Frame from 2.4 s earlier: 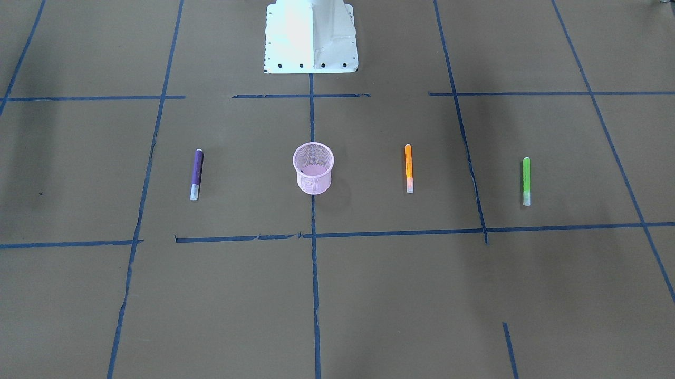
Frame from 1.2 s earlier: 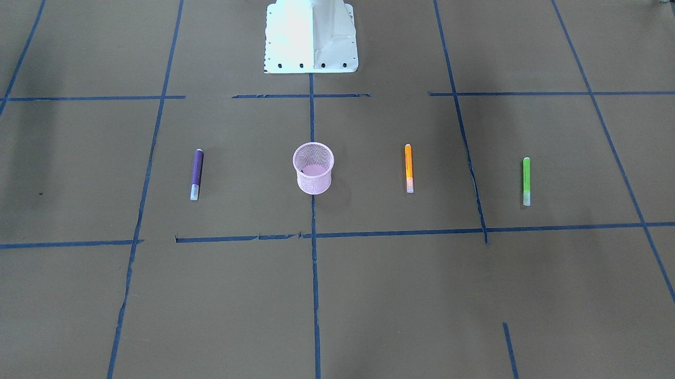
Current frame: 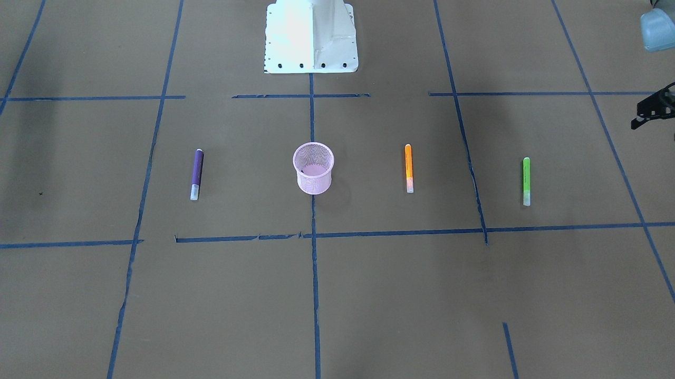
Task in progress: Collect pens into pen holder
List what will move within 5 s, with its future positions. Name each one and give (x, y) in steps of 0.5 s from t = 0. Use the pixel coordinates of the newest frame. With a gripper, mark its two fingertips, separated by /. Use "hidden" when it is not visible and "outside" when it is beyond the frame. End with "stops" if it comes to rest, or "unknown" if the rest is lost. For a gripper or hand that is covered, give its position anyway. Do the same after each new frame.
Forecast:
green pen: (526, 181) (526, 181) (526, 181) (526, 181) (526, 181) (526, 181) (504, 177) (456, 165) (377, 140) (349, 147) (330, 158)
robot's left gripper: (672, 138)/(632, 126) (598, 161)/(562, 150) (560, 179)/(527, 169) (546, 184)/(513, 174) (544, 189)/(515, 181) (532, 189)/(522, 186) (518, 188)/(512, 185) (456, 172)/(449, 169) (374, 150)/(366, 146) (326, 137)/(318, 134) (318, 153)/(311, 151)

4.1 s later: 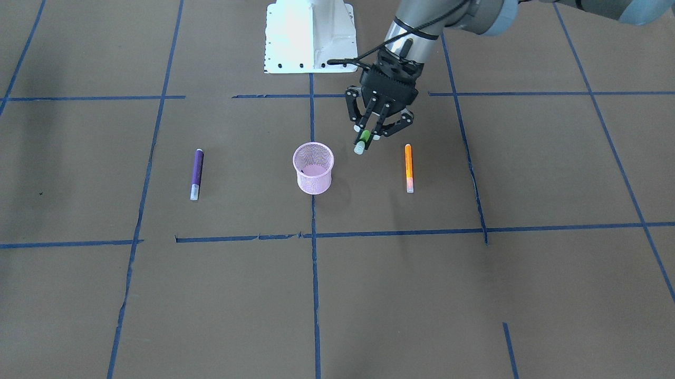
green pen: (366, 137) (347, 148) (327, 159) (313, 167) stops
robot's left gripper: (364, 147)/(357, 143) (323, 139)/(315, 136) (318, 155)/(310, 153) (326, 158)/(297, 149) (330, 149)/(288, 133) (373, 162)/(334, 145) (402, 166)/(363, 150) stops

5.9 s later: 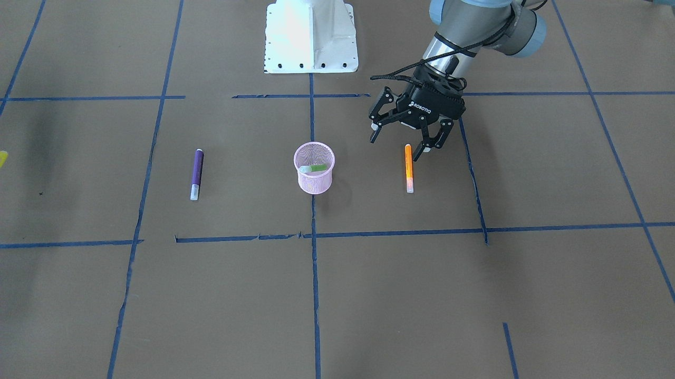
yellow pen: (1, 160) (94, 156) (176, 153) (230, 155) (285, 156) (310, 158) (315, 161) (320, 163) stops
robot's left gripper: (412, 159)/(374, 142) (413, 159)/(375, 143) (415, 162)/(376, 146) (418, 166)/(379, 151) (420, 170)/(382, 155) (422, 170)/(383, 155) (423, 170)/(385, 155) (433, 168)/(397, 157) (438, 163)/(402, 155) (435, 165)/(400, 159) (433, 173)/(402, 169)
robot's right gripper: outside (96, 167)/(88, 169) (198, 151)/(190, 153) (275, 151)/(267, 152) (310, 153)/(303, 154) (310, 159)/(302, 160) (320, 149)/(291, 153) (297, 136)/(257, 144) (245, 147)/(206, 152) (212, 151)/(173, 155) (209, 151)/(169, 155)

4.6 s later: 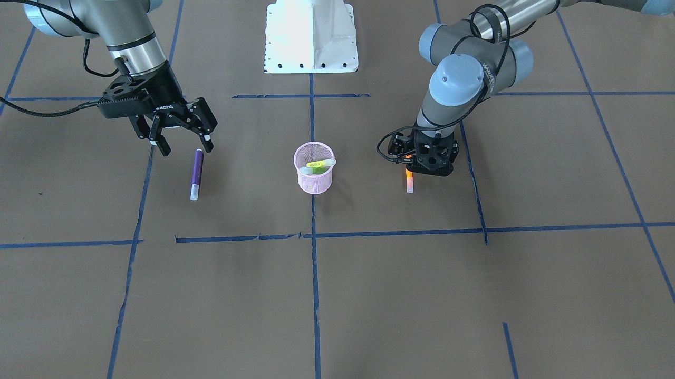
orange pen: (409, 168) (409, 168) (409, 168) (409, 168) (409, 168) (407, 168) (401, 165) (379, 159) (347, 152) (319, 147) (310, 149)
robot's left gripper: (434, 166)/(400, 161) (434, 174)/(403, 170) (432, 178)/(405, 176) (423, 181)/(402, 179) (419, 181)/(406, 180) (418, 181)/(407, 180) (412, 178)/(406, 177) (382, 166)/(375, 164) (347, 167)/(340, 164) (318, 157)/(310, 154) (310, 160)/(302, 158)
robot's right gripper: (211, 151)/(171, 155) (209, 151)/(169, 155) (209, 151)/(169, 155) (208, 152)/(168, 155) (208, 152)/(169, 155) (208, 151)/(168, 155) (208, 151)/(169, 155) (205, 149)/(165, 154) (199, 151)/(159, 154) (196, 152)/(156, 155) (192, 153)/(152, 156)

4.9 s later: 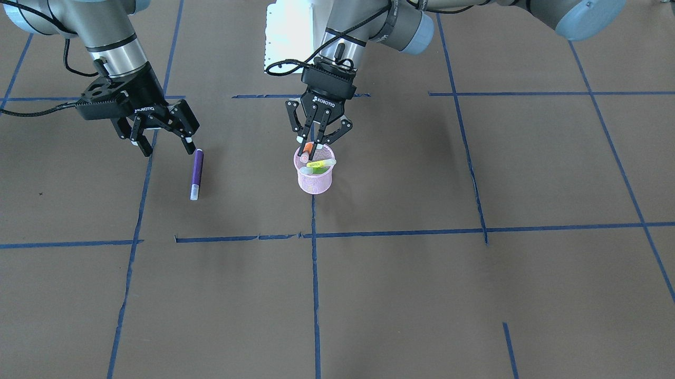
orange pen: (309, 147) (313, 155) (317, 162) stops
robot's left gripper: (310, 159)/(302, 156) (310, 163)/(301, 159) (322, 159)/(286, 145) (365, 171)/(324, 154) (432, 180)/(393, 166) (475, 173)/(437, 160) (514, 170)/(475, 158) (538, 168)/(499, 156) stops
robot's right gripper: (192, 153)/(153, 156) (192, 154)/(152, 156) (189, 153)/(150, 155) (162, 156)/(121, 158) (133, 160)/(94, 161) (168, 165)/(131, 163) (207, 161)/(169, 160) (217, 173)/(180, 173) (216, 179)/(183, 178) (213, 180)/(184, 179) (209, 180)/(190, 179)

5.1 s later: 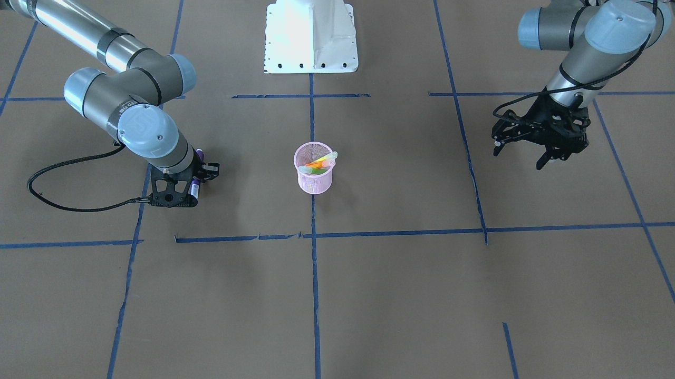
purple pen: (196, 175) (221, 165) (246, 156) (271, 147) (288, 147) (300, 152) (308, 159) stops
robot's left gripper: (536, 166)/(497, 154) (536, 166)/(497, 154) (536, 165)/(496, 152) (536, 165)/(496, 152) (535, 165)/(495, 152) (534, 166)/(495, 153) (533, 167)/(493, 154) (531, 168)/(492, 155) (531, 168)/(491, 155) (535, 170)/(496, 158) (562, 174)/(523, 164)
robot's right gripper: (207, 180)/(192, 179) (209, 175)/(202, 175) (232, 159)/(225, 159) (275, 149)/(267, 149) (293, 146)/(285, 146) (308, 160)/(301, 160) (311, 161)/(303, 161) (308, 157)/(300, 157) (315, 146)/(293, 147) (289, 133)/(251, 136) (207, 159)/(167, 159)

